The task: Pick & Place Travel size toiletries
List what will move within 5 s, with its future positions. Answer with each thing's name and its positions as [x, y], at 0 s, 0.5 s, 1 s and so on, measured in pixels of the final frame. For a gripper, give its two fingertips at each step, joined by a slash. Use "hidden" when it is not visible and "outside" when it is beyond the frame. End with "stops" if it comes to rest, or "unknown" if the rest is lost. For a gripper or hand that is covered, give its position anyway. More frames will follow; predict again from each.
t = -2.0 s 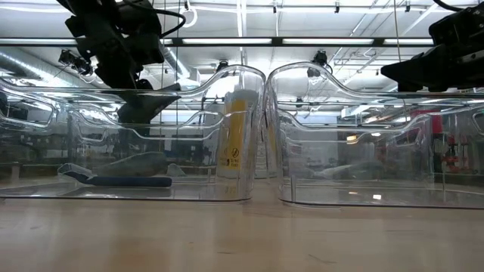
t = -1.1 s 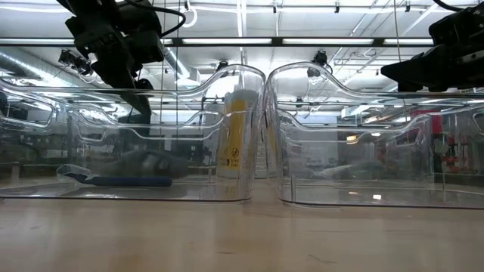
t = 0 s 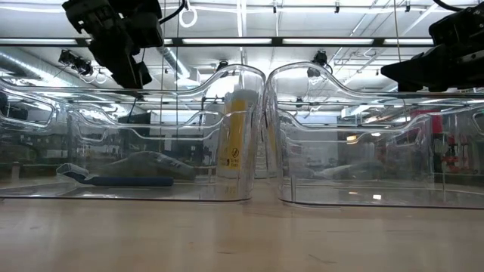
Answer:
robot's left gripper: [140, 96]/[133, 86] [113, 80]/[108, 74] [66, 49]/[60, 43] [23, 34]/[19, 31] outside outside outside outside outside outside outside

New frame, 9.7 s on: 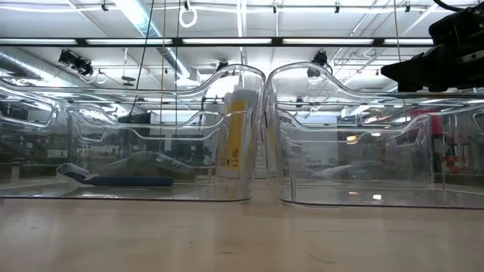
white vanity pack pouch: hidden hidden hidden [6, 9] [78, 29] [142, 36] [184, 23] [207, 11] [232, 14] [265, 33] [284, 54]
robot's left gripper: outside outside outside outside outside outside outside outside outside outside [290, 24]/[290, 24]

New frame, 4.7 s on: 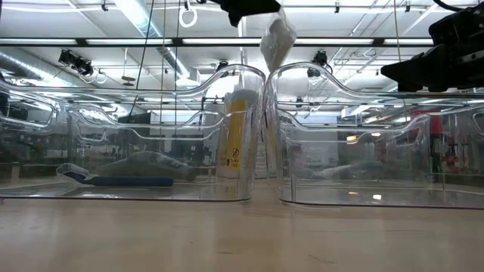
white vanity pack pouch: [278, 41] [289, 63] [292, 62] [299, 78] [311, 117] [323, 156] stops
robot's left gripper: [279, 7]/[279, 7] [291, 30]/[291, 30] [294, 27]/[294, 27] [294, 28]/[295, 24] [294, 29]/[295, 23] [284, 12]/[285, 8] [272, 34]/[272, 34] [238, 66]/[238, 66] [195, 55]/[194, 55] [163, 68]/[163, 68] [111, 95]/[111, 95]

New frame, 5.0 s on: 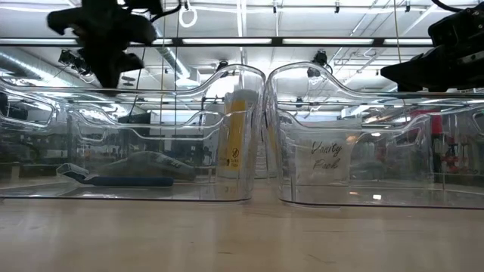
dark toiletry tube: [165, 165] [165, 165] [165, 165] [173, 165] [193, 167] [197, 167] stops
clear plastic bin: [147, 148] [147, 148] [148, 148] [155, 148] [175, 149] [179, 149] stops
gray toiletry tube: [132, 165] [132, 165] [133, 165] [140, 165] [159, 166] [163, 166] stops
robot's left gripper: [111, 95]/[111, 95] [69, 107]/[69, 107] [67, 128]/[67, 128] [94, 130]/[94, 130] [113, 128]/[113, 128] [98, 132]/[97, 132] [106, 122]/[106, 122] [130, 105]/[129, 105] [143, 103]/[144, 102] [160, 95]/[162, 93] [152, 104]/[162, 100]

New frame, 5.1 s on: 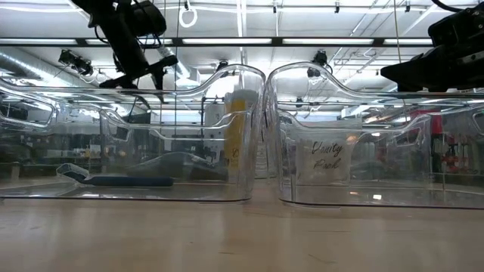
robot's left gripper: [151, 108]/[163, 103] [149, 111]/[166, 104] [144, 110]/[163, 103] [151, 110]/[169, 105] [157, 129]/[180, 126] [163, 146]/[185, 144] [163, 160]/[186, 158] [161, 165]/[184, 164] [160, 170]/[183, 168] [166, 170]/[184, 168] [167, 170]/[181, 169]

